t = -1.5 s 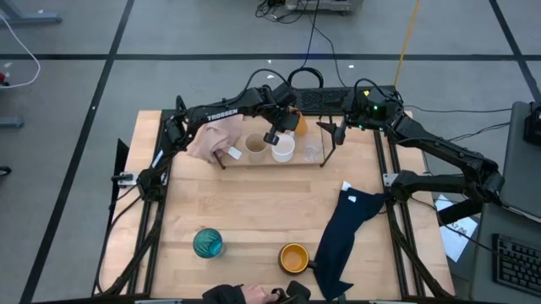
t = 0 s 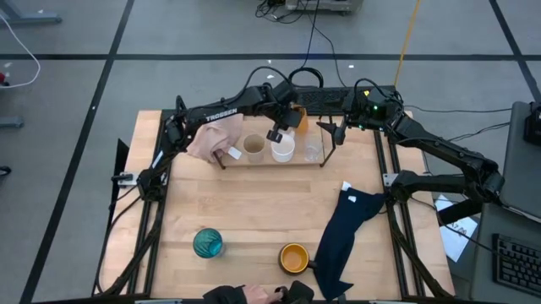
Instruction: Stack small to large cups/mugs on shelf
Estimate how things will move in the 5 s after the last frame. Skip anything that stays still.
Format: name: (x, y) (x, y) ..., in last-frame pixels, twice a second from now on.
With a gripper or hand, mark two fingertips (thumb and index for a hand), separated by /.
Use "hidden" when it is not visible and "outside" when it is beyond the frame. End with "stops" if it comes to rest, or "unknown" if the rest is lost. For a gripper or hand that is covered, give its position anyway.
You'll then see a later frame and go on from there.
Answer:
robot's left gripper: (293, 123)/(292, 125) (293, 122)/(291, 127) (292, 115)/(290, 120) (268, 117)/(267, 123) (208, 136)/(207, 142) (188, 157)/(188, 163) (186, 157)/(186, 162) (189, 156)/(189, 161) (197, 157)/(197, 162) (200, 160)/(199, 165) (200, 162)/(199, 167)
robot's right gripper: (316, 122)/(324, 104) (316, 122)/(324, 104) (316, 122)/(324, 104) (324, 122)/(332, 103) (345, 133)/(350, 110) (340, 157)/(337, 132) (358, 168)/(355, 143) (327, 202)/(321, 178) (307, 227)/(298, 203) (297, 248)/(289, 224) (292, 256)/(287, 233)

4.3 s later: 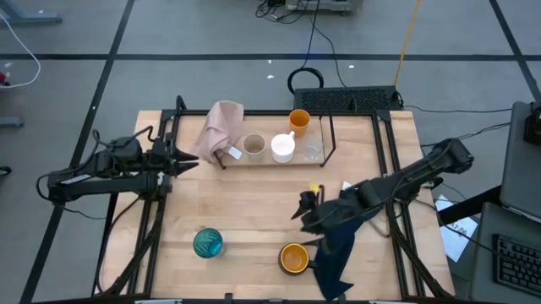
black mug with yellow inside: (294, 259) (294, 259) (294, 259) (294, 259) (295, 263) (291, 248) (277, 201) (285, 117) (275, 91) (274, 85) (270, 101)
robot's right gripper: (301, 244)/(292, 219) (293, 255)/(286, 232) (291, 260)/(285, 237) (290, 260)/(286, 239) (289, 254)/(288, 247) (286, 243)/(285, 242) (275, 185)/(275, 184) (293, 99)/(293, 99) (281, 74)/(281, 73) (277, 68)/(277, 67) (270, 85)/(270, 84)

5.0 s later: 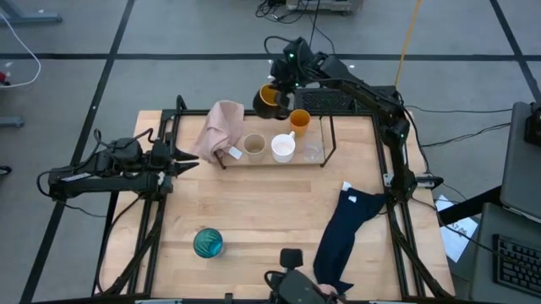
black mug with yellow inside: (270, 101) (270, 111) (272, 116) (274, 122) (274, 125) stops
hand on the right: (308, 295)/(316, 285) (300, 291)/(302, 280) (299, 292)/(301, 281) (298, 292)/(299, 281) (297, 293)/(298, 282) (297, 293)/(298, 283) (296, 293)/(298, 283) (296, 293)/(297, 282) (296, 293)/(297, 282) outside outside
robot's left gripper: (200, 158)/(200, 163) (200, 158)/(200, 163) (200, 159)/(200, 164) (200, 159)/(200, 164) (200, 159)/(200, 164) (200, 159)/(200, 164) (200, 159)/(200, 164) (200, 159)/(200, 164) (200, 159)/(200, 164) (200, 157)/(200, 162) (212, 160)/(211, 166)
robot's right gripper: (270, 85)/(270, 84) (270, 96)/(270, 95) (270, 100)/(271, 99) (272, 109)/(272, 109) (271, 110)/(271, 110) (270, 113)/(271, 112) (270, 113)/(270, 111) (269, 114)/(271, 109) (268, 103)/(270, 98) (291, 115)/(291, 108) (328, 163)/(327, 155)

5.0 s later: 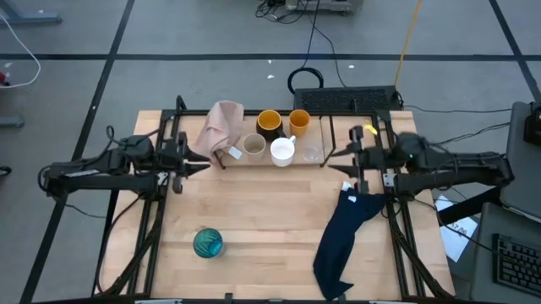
robot's left gripper: (212, 160)/(211, 166) (217, 164)/(217, 169) (218, 179)/(216, 185) (210, 209)/(210, 214) (202, 224)/(203, 229) (201, 225)/(202, 230) (205, 224)/(208, 236) (206, 218)/(210, 231) (204, 224)/(208, 236) stops
robot's right gripper: (328, 163)/(327, 155) (331, 178)/(330, 171) stops

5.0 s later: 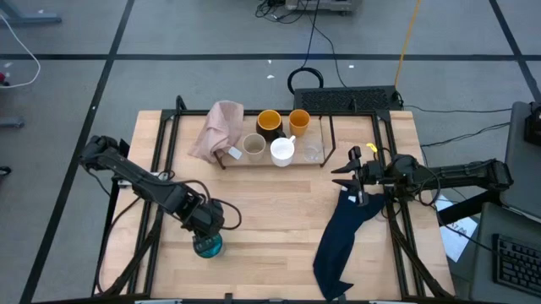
pink cloth: (218, 132) (218, 132) (218, 132) (218, 132) (218, 132) (218, 132) (218, 131) (220, 130) (221, 130) (220, 127) (210, 124)
robot's left gripper: (203, 226)/(207, 238) (202, 210)/(205, 221) (202, 166)/(209, 177) (201, 152)/(209, 163) (202, 153)/(211, 163) (203, 152)/(212, 161) (208, 150)/(216, 159) (207, 148)/(214, 157) (209, 150)/(209, 150) (204, 139)/(204, 139) (190, 113)/(190, 113)

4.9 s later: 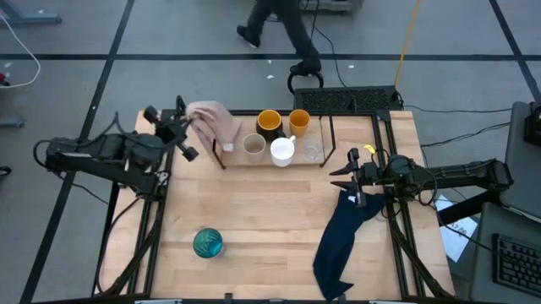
pink cloth: (212, 125) (196, 122) (211, 162) (215, 171) (211, 176) (214, 187) (215, 194) (217, 198) stops
robot's left gripper: (193, 116)/(193, 117) (171, 102)/(171, 102) (188, 136)/(188, 136) (189, 143)/(189, 143) (190, 157)/(190, 157) (193, 169)/(193, 169) (186, 192)/(186, 192) (191, 208)/(191, 209) (187, 204)/(191, 213) (193, 199)/(196, 212) (206, 216)/(207, 229)

